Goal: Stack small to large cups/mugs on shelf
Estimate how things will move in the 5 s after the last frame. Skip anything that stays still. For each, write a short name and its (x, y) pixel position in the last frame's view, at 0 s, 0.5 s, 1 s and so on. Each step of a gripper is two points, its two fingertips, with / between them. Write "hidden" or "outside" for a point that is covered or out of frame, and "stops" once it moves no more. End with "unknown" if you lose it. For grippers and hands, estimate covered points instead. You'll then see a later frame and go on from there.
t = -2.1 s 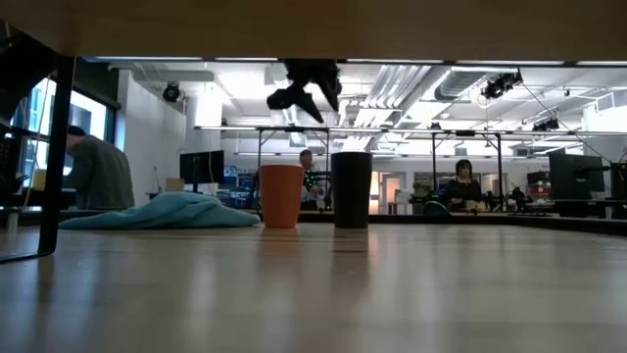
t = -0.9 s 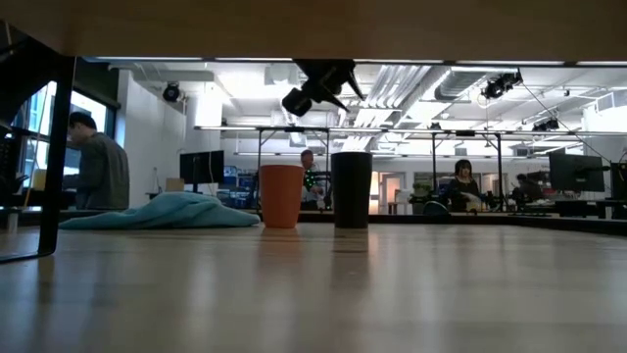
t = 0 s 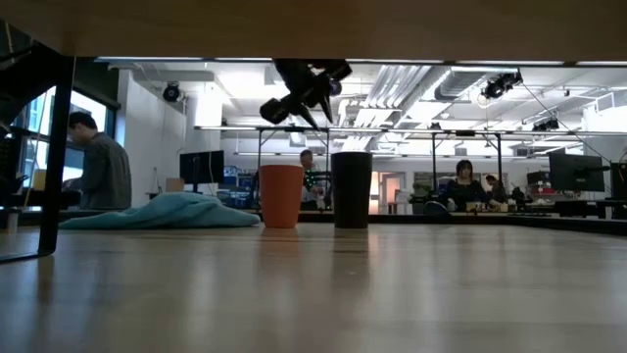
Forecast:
left gripper: (318, 129)/(332, 123) (332, 134)/(346, 126) (347, 125)/(360, 113) (358, 111)/(371, 98) (348, 101)/(352, 99) (343, 117)/(347, 116) (339, 133)/(343, 132) (339, 143)/(342, 141) (340, 151)/(343, 149) stops

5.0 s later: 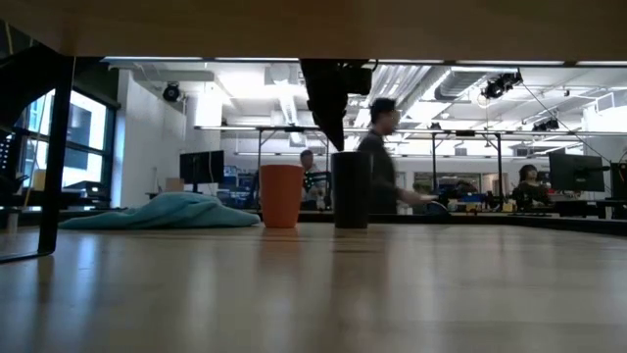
left gripper: (340, 153)/(343, 150) (338, 133)/(342, 131) (332, 89)/(339, 91) outside outside outside outside outside outside outside outside
right gripper: outside outside outside (393, 93)/(402, 102) (382, 110)/(390, 118) (367, 119)/(377, 128) (358, 103)/(368, 115) (366, 107)/(376, 118) (420, 125)/(430, 132) (449, 139)/(452, 141) (465, 147)/(468, 149)

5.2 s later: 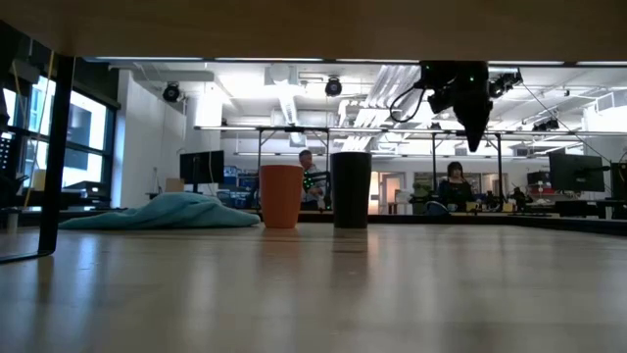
right gripper: (471, 150)/(474, 152) (436, 148)/(439, 150) (408, 150)/(410, 152) (387, 134)/(390, 141) (361, 129)/(367, 138) (362, 135)/(372, 143) (366, 139)/(378, 146) (368, 141)/(381, 147) (365, 140)/(379, 146) (361, 145)/(376, 150) (356, 149)/(370, 154)

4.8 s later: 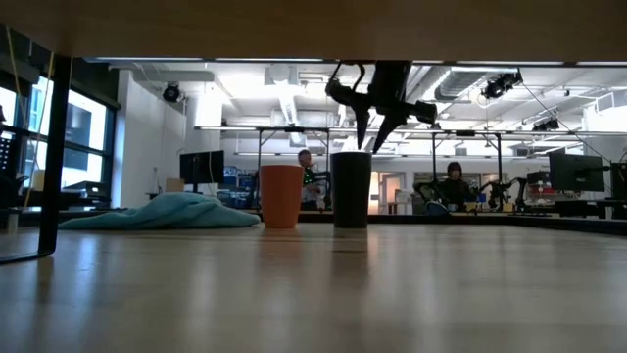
tall black cup: (351, 189) (349, 189) (349, 189) (350, 189) (351, 188) (346, 186) (335, 184) (329, 183) stops
left gripper: outside outside outside outside outside outside outside outside outside (281, 72)/(289, 63) (288, 96)/(296, 87)
right gripper: (359, 149)/(373, 154) (351, 150)/(364, 155) (356, 154)/(367, 158) (359, 161)/(373, 164) (362, 162)/(372, 166) (359, 156)/(368, 161) (348, 147)/(361, 153) (333, 128)/(355, 139) outside outside outside

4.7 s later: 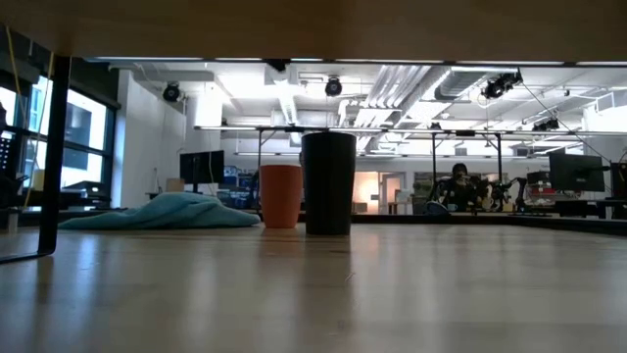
tall black cup: (328, 182) (328, 182) (333, 182) (337, 182) (337, 182) (337, 182) (334, 181) (329, 171) (320, 129) (311, 87) (297, 37)
left gripper: (281, 72)/(289, 63) (292, 112)/(301, 103) (302, 135)/(313, 126) (310, 150)/(323, 142) (311, 150)/(323, 143) (311, 151)/(321, 144) (309, 152)/(317, 147) (307, 153)/(312, 150) outside outside outside

